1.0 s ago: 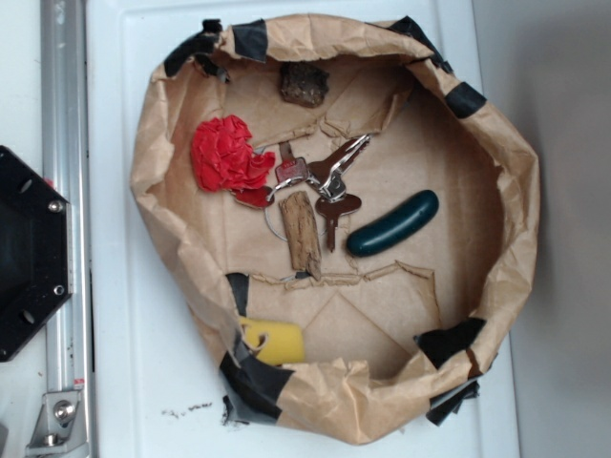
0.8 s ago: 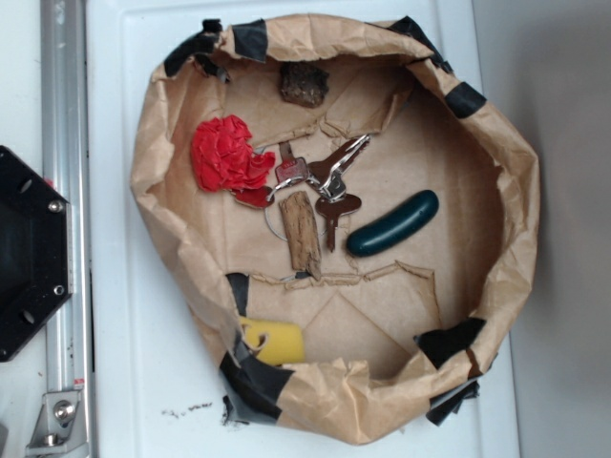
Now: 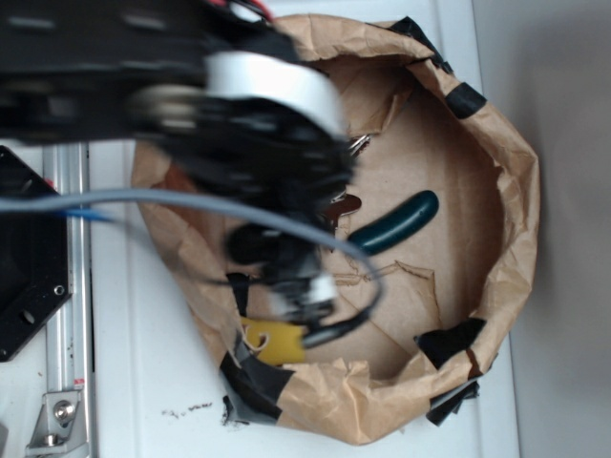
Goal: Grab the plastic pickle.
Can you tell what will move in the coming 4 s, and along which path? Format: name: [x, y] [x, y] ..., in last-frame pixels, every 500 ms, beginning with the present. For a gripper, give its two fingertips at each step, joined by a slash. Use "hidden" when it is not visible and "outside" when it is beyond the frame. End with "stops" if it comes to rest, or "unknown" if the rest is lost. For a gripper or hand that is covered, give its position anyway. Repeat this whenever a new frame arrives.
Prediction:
black robot gripper: [288, 303]/[272, 210] [381, 281]/[352, 192] [420, 256]/[391, 172] [423, 237]/[399, 153] [418, 229]/[399, 143] [406, 275]/[389, 184] [415, 277]/[394, 189] [399, 243]/[389, 200] [411, 198]/[403, 158]

